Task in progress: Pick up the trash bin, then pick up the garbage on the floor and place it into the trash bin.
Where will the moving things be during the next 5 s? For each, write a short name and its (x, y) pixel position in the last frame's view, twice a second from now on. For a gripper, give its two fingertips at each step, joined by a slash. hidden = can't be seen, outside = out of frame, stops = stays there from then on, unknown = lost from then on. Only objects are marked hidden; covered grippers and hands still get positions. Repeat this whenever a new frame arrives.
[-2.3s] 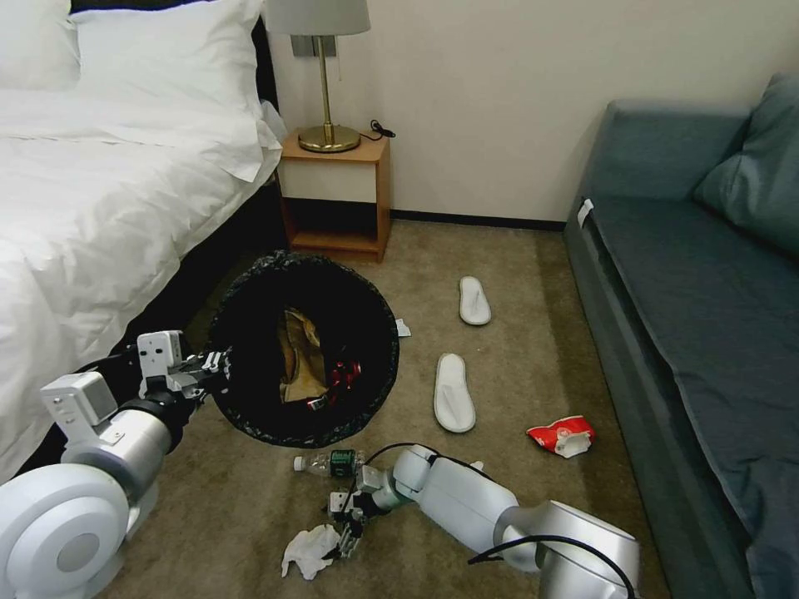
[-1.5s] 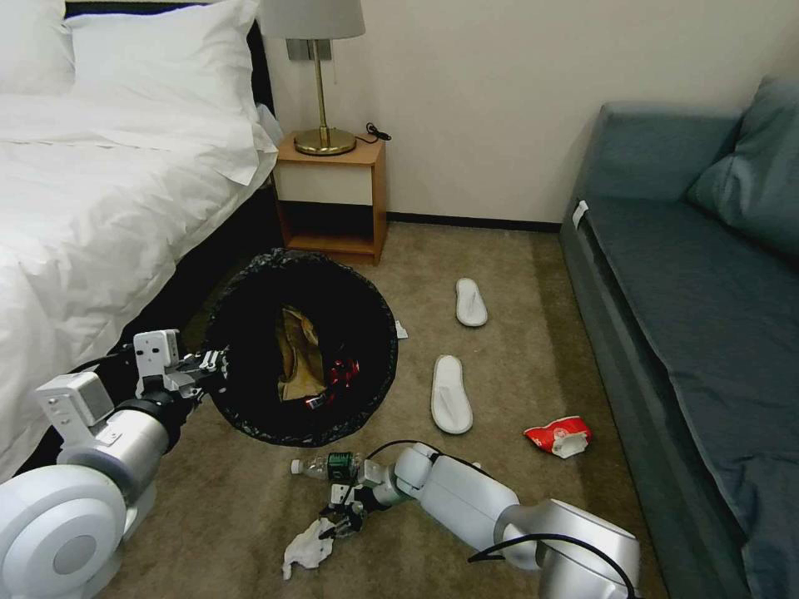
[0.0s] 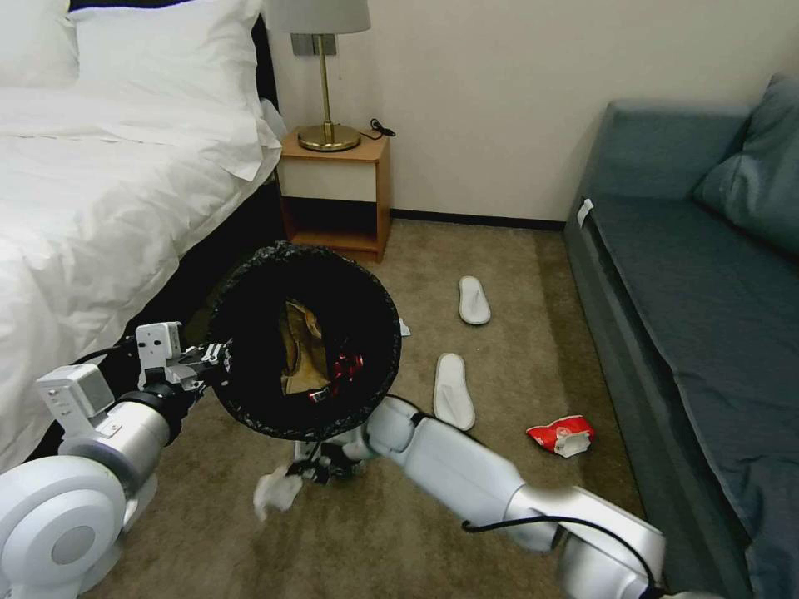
trash bin with black liner: (305, 342) (306, 336) (306, 335) (306, 335) (310, 341) (328, 369) (342, 382) (348, 372) (347, 362) (351, 366) (357, 373)
crumpled white tissue: (277, 492) (309, 451) (358, 425) (412, 402) (453, 363) (445, 260) (416, 226) (353, 294) (321, 331) (326, 317) (339, 322)
robot's left gripper: (233, 333)/(235, 332) (234, 329)/(236, 329) (235, 324)/(237, 324) (234, 318)/(236, 318) (239, 329)/(240, 329) (264, 357)/(266, 357) (286, 361)/(288, 361) (292, 353)/(294, 353) (283, 345)/(284, 345) (284, 347)/(286, 347) (293, 358)/(294, 357)
robot's right gripper: (291, 468)/(291, 469) (321, 434)/(321, 434) (375, 422)/(375, 423) (437, 428)/(437, 428) (480, 353)/(480, 353) (507, 234)/(506, 234) (416, 188)/(416, 188) (332, 287)/(332, 287) (348, 310)/(348, 310) (367, 257)/(350, 291) (393, 232)/(354, 306)

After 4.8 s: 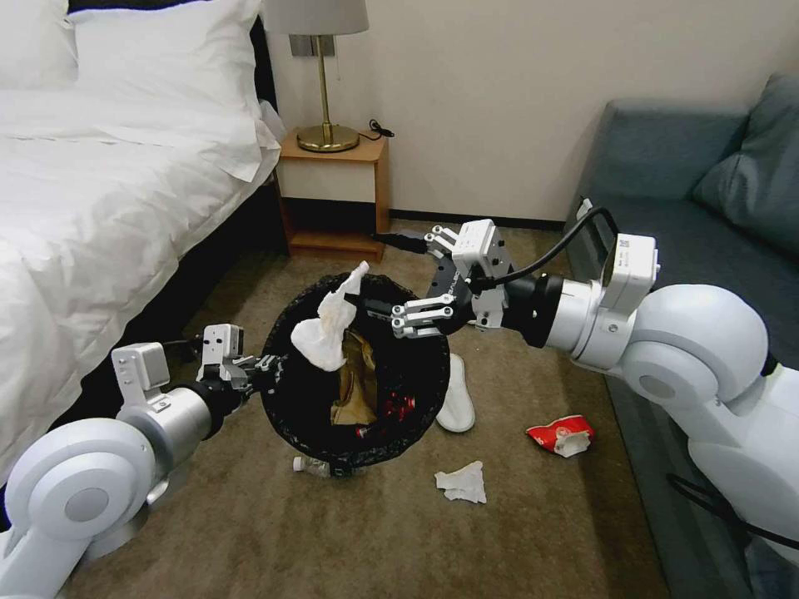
trash bin with black liner: (356, 371) (358, 375) (362, 382) (368, 389) (366, 388) (349, 371) (332, 352) (319, 343) (308, 331) (303, 324) (304, 326)
crumpled white tissue: (327, 321) (356, 325) (373, 372) (385, 442) (394, 441) (383, 422) (368, 403) (356, 395) (346, 385) stops
robot's left gripper: (291, 352)/(292, 352) (293, 362)/(294, 362) (297, 370)/(299, 370) (303, 380)/(304, 379) (305, 377)/(307, 377) (283, 364)/(285, 364) (268, 347)/(269, 347) (253, 336)/(255, 335) (239, 325)/(241, 324) stops
robot's right gripper: (380, 237)/(348, 297) (398, 225)/(358, 297) (422, 251)/(381, 310) (435, 315)/(388, 357) (447, 273)/(396, 317) (493, 205)/(432, 249) (543, 299)/(493, 317) (544, 360)/(500, 373) (533, 400)/(493, 413) (527, 425)/(490, 438) (500, 446)/(465, 459)

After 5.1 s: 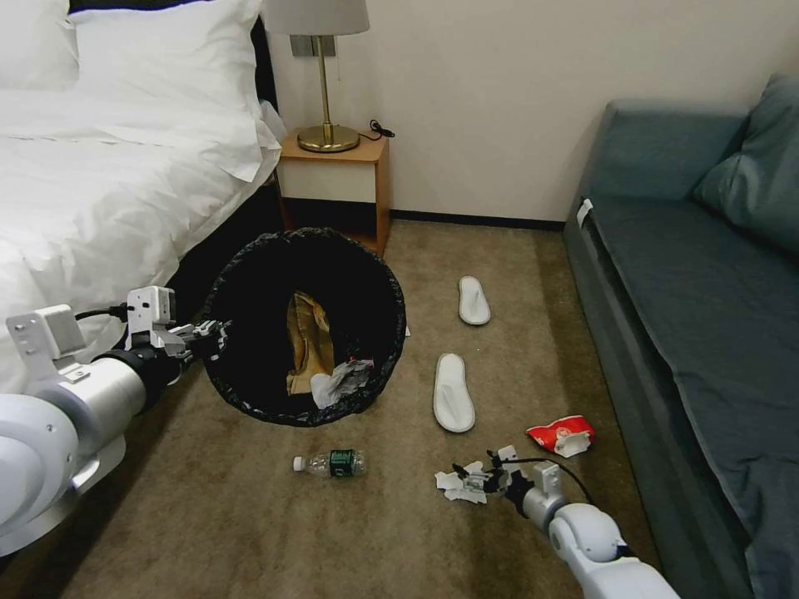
trash bin with black liner: (305, 327) (311, 331) (317, 336) (317, 336) (317, 336) (315, 336) (320, 342) stops
crumpled white tissue: (341, 383) (347, 387) (352, 391) (352, 391) (352, 391) (350, 391) (353, 396) (358, 398) stops
torn white tissue: (461, 483) (461, 483) (462, 482) (463, 479) (465, 475) (481, 434) (472, 321) (396, 243) (307, 279) (290, 308) (293, 324)
robot's left gripper: (235, 320)/(237, 319) (241, 321)/(243, 320) (246, 324)/(248, 324) (246, 325)/(248, 324) (247, 323)/(249, 323) (246, 324)/(247, 324) (251, 330)/(253, 330) (261, 335)/(263, 334) stops
robot's right gripper: (488, 453)/(453, 466) (476, 470)/(442, 483) (479, 478)/(446, 491) (474, 480)/(452, 487) (465, 481)/(462, 482) (478, 438)/(478, 438) (482, 308)/(482, 308) (401, 227)/(401, 227) (306, 277)/(306, 277) (326, 276)/(302, 296) (336, 260)/(289, 301)

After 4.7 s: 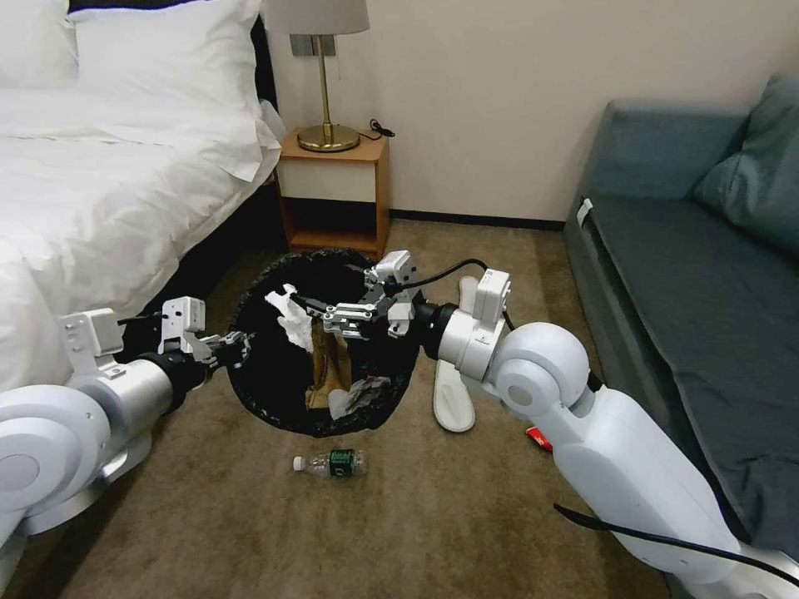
trash bin with black liner: (323, 343) (325, 344) (323, 342) (322, 340) (320, 337) (317, 334) (311, 329) (305, 325) (295, 315) (278, 285) (284, 281)
crumpled white tissue: (358, 397) (360, 399) (358, 397) (357, 395) (355, 392) (351, 388) (345, 382) (339, 377) (332, 365) (321, 336) (326, 333)
torn white tissue: (291, 317) (295, 329) (321, 315) (347, 300) (369, 293) (379, 302) (367, 318) (356, 335) (343, 341) (329, 311) (336, 309)
robot's left gripper: (259, 332)/(260, 332) (261, 335)/(262, 334) (259, 332)/(261, 332) (256, 330)/(258, 330) (255, 328)/(257, 327) (254, 324)/(255, 324) (253, 321)/(254, 321) (249, 321)/(251, 321) (227, 303)/(229, 302) (217, 284)/(218, 284) (221, 280)/(222, 279)
robot's right gripper: (330, 269)/(295, 298) (341, 259)/(294, 300) (366, 242)/(319, 284) (399, 233)/(353, 278) (425, 234)/(381, 279) (440, 242)/(398, 289) (447, 230)/(404, 278) (456, 197)/(408, 247) (465, 211)/(417, 250) (446, 308)/(413, 346) (429, 370)/(405, 408)

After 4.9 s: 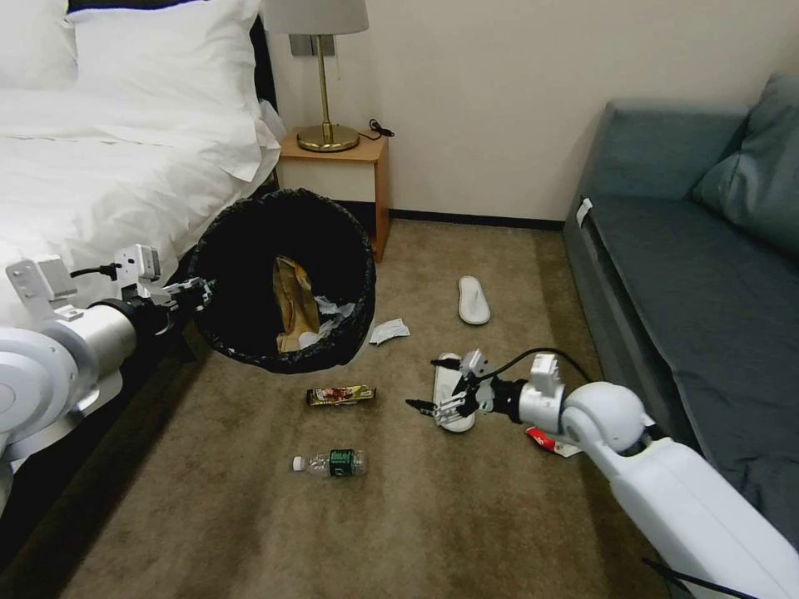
trash bin with black liner: (282, 281) (292, 282) (305, 286) (312, 289) (318, 290) (323, 290) (326, 291) (328, 291) (328, 293) (328, 296) (320, 288)
crumpled white tissue: (325, 332) (332, 336) (342, 343) (349, 346) (355, 348) (360, 350) (363, 351) (364, 351) (364, 353) (363, 356) (356, 348)
torn white tissue: (333, 308) (345, 311) (356, 317) (364, 319) (370, 319) (376, 319) (379, 319) (382, 319) (381, 320) (381, 323) (373, 316)
plastic water bottle with green label: (330, 463) (330, 463) (330, 463) (330, 463) (330, 463) (330, 463) (330, 463) (330, 463) (331, 463) (341, 451) (372, 419)
robot's left gripper: (220, 281)/(222, 280) (229, 279)/(230, 278) (241, 282)/(242, 281) (247, 284)/(249, 284) (251, 279)/(253, 278) (258, 282)/(260, 281) (258, 279)/(259, 279) (258, 280)/(260, 280) (259, 281)/(261, 280) (260, 283)/(261, 283) (250, 273)/(251, 273)
robot's right gripper: (434, 362)/(410, 400) (409, 406)/(389, 445) (384, 407)/(365, 442) (369, 421)/(351, 456) (368, 435)/(348, 467) (371, 448)/(349, 478) (367, 446)/(345, 474) (363, 446)/(340, 473) (356, 455)/(339, 476) (354, 457)/(347, 465) (393, 422)/(387, 429)

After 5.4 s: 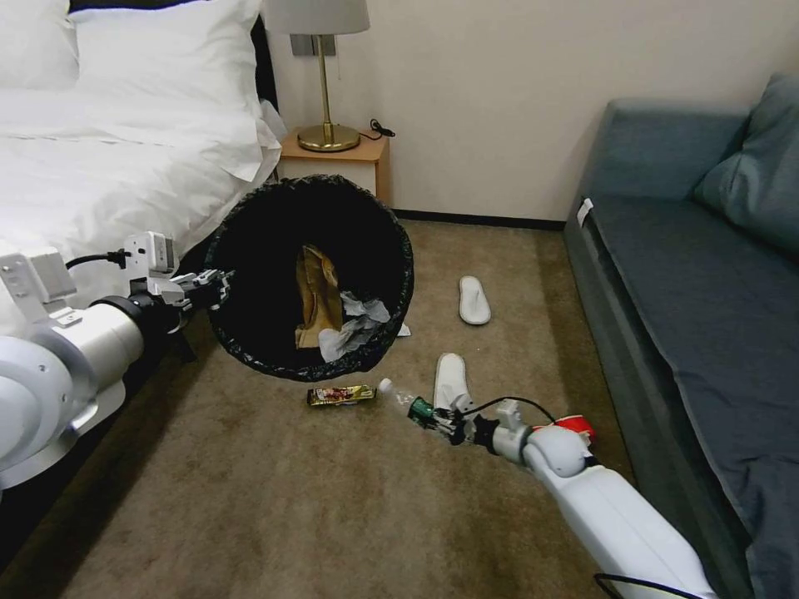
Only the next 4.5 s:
trash bin with black liner: (310, 278) (297, 291) (325, 344) (347, 384) (358, 394) (343, 378) (342, 373) (340, 369) (315, 344) (291, 339)
crumpled white tissue: (348, 339) (336, 347) (358, 398) (375, 435) (385, 443) (375, 423) (375, 419) (377, 408) (356, 379) (335, 374)
torn white tissue: (365, 308) (351, 319) (374, 373) (392, 412) (401, 421) (388, 401) (387, 398) (375, 396) (353, 368) (328, 362)
plastic water bottle with green label: (412, 406) (462, 364) (469, 256) (422, 219) (346, 275) (348, 299) (341, 337) (351, 421) (328, 396) (300, 388)
robot's left gripper: (240, 269)/(241, 269) (230, 288)/(232, 287) (264, 337)/(266, 337) (289, 373)/(291, 372) (296, 378)/(298, 378) (284, 365)/(285, 365) (283, 362)/(284, 361) (279, 358)/(280, 358) (257, 341)/(258, 340) (229, 333)/(231, 333)
robot's right gripper: (430, 412)/(423, 419) (481, 370)/(472, 376) (508, 255)/(497, 260) (439, 233)/(427, 240) (374, 297)/(362, 307) (377, 314)/(365, 325) (387, 303)/(358, 331) (397, 292)/(351, 338) (455, 212)/(399, 247) (576, 229)/(511, 247)

